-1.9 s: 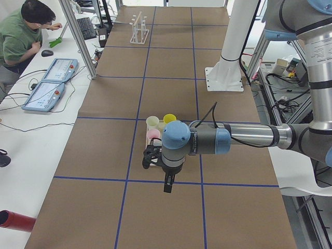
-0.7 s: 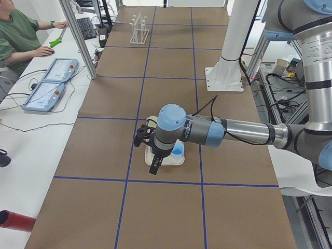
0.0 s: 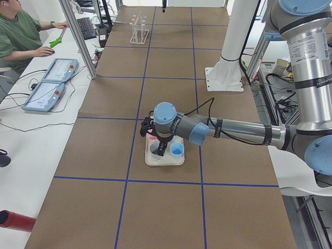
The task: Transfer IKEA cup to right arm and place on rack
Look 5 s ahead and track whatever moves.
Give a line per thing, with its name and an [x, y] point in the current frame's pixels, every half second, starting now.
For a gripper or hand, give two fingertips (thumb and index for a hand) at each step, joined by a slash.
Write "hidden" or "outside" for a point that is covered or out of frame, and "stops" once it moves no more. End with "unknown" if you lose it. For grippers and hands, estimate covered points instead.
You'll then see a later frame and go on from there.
light blue cup: [177, 151] [177, 151] [177, 151] [177, 151] [177, 151] [177, 151] [177, 150] [175, 143] [173, 137] hidden hidden
hand on the right: [65, 27]/[69, 25] [65, 27]/[69, 26] [68, 25]/[72, 24] [74, 20]/[79, 19] [77, 19]/[83, 19] [79, 20]/[84, 20] stops
robot's left gripper: [163, 152]/[168, 136] [166, 156]/[169, 141] [167, 159]/[170, 145] [170, 162]/[173, 148] [172, 163]/[175, 149] [175, 164]/[178, 151] [177, 161]/[178, 154] [179, 153]/[179, 153] [183, 139]/[183, 139] [182, 126]/[182, 126] [169, 102]/[169, 102]
robot's right gripper: [164, 12]/[164, 8] [164, 14]/[164, 10] [164, 14]/[164, 10] [164, 14]/[164, 10] [164, 14]/[164, 10] [164, 14]/[164, 10] [164, 14]/[164, 10] [165, 14]/[164, 10] [164, 14]/[163, 11] [163, 14]/[162, 11] [160, 16]/[156, 14]

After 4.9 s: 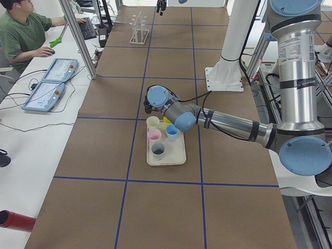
light blue cup: hidden hidden hidden [155, 55] [157, 48] [159, 41] [162, 36] [163, 36] stops
hand on the right: [80, 21]/[86, 21] [81, 21]/[87, 21] [82, 21]/[88, 21] [82, 21]/[89, 21] [82, 21]/[89, 21] [82, 21]/[89, 21] [83, 22]/[89, 21] [83, 23]/[88, 22] [83, 25]/[87, 23] [57, 18]/[57, 15] [40, 11]/[36, 7]
robot's left gripper: [173, 109]/[173, 108] [160, 86]/[160, 85] [153, 75]/[153, 74] [153, 63]/[153, 62] [154, 55]/[154, 55] [159, 49]/[159, 49] [162, 44]/[162, 44] [165, 43]/[165, 43] stops
robot's right gripper: [161, 15]/[158, 13] [158, 21]/[152, 19] [156, 28]/[148, 26] [160, 34]/[149, 31] [167, 42]/[156, 39] [170, 45]/[159, 41] stops

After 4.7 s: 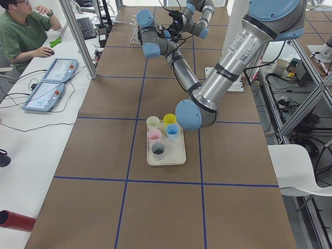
light blue cup: [165, 35] [164, 35] [163, 34] [161, 34] [156, 29] [150, 24] [144, 19] [146, 13] [148, 7] [149, 4] [148, 8]
hand on the right: [39, 12]/[35, 9] [40, 10]/[36, 6] [41, 8]/[37, 3] [42, 5]/[37, 1] [42, 6]/[37, 2] [41, 7]/[37, 3] [41, 8]/[37, 4] [40, 10]/[36, 6] [39, 12]/[36, 8] stops
robot's left gripper: [166, 43]/[166, 43] [166, 44]/[166, 41] [166, 48]/[163, 35] [163, 51]/[160, 37] [155, 57]/[151, 44] [150, 71]/[147, 58] [150, 79]/[150, 67] [152, 80]/[153, 69] stops
robot's right gripper: [168, 46]/[160, 42] [168, 47]/[160, 43] [168, 48]/[160, 44] [164, 48]/[157, 44] [160, 43]/[154, 38] [153, 35]/[148, 29] [150, 23]/[144, 16] [148, 11]/[142, 4] [151, 1]/outside outside outside/[142, 1]

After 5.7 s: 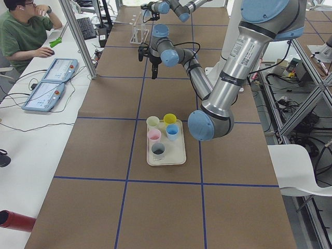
light blue cup: [146, 15] [146, 17] [146, 18] [146, 19] stops
robot's right gripper: [148, 4]/[142, 6] [148, 6]/[142, 7] [147, 8]/[141, 10] [147, 10]/[141, 11] stops

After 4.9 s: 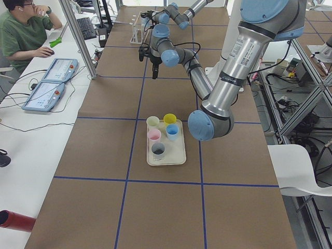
robot's left gripper: [154, 79]/[154, 67] [154, 79]/[154, 67] [154, 78]/[154, 67] [153, 78]/[153, 66] [146, 84]/[149, 73] [148, 99]/[154, 89] [151, 121]/[157, 110] [146, 149]/[153, 136] [151, 159]/[155, 143] [154, 163]/[157, 147] [153, 163]/[156, 149]
robot's right gripper: [148, 11]/[141, 13] [146, 8]/[140, 10] [146, 4]/[139, 3] [146, 13]/[140, 7] [146, 21]/[141, 13] [147, 29]/[142, 20] [148, 32]/[144, 25] [149, 36]/[146, 28] stops

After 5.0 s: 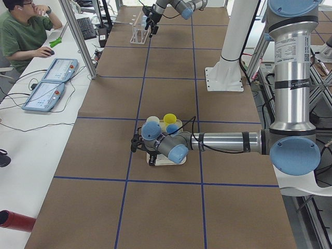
grey cup: [158, 151] [157, 149] [157, 148] [156, 146] [155, 143] [151, 126] [146, 101] [140, 71] hidden hidden hidden
hand on the left: [49, 49]/[53, 51] [45, 47]/[48, 49] [40, 45]/[43, 47] [33, 51]/[35, 54] [22, 66]/[23, 69] [21, 69]/[23, 73] stops
hand on the right: [38, 13]/[34, 9] [36, 13]/[32, 9] [34, 13]/[31, 9] [33, 13]/[30, 9] outside outside [43, 43]/[45, 41] stops
robot's left gripper: [154, 163]/[156, 149] [155, 160]/[158, 150] [157, 154]/[157, 153] [156, 148]/[156, 147] [155, 147]/[155, 146] [152, 131]/[152, 131] [143, 105]/[143, 105] [140, 73]/[140, 72] [147, 54]/[147, 54] [152, 42]/[151, 42] [153, 35]/[153, 34]
robot's right gripper: [150, 37]/[147, 30] [150, 38]/[147, 31] [150, 38]/[146, 31] [150, 38]/[146, 31] [151, 38]/[147, 31] [151, 39]/[147, 32] [151, 40]/[147, 33] [151, 41]/[144, 34] [153, 40]/[145, 33] [155, 37]/[147, 31] [158, 37]/[149, 31]

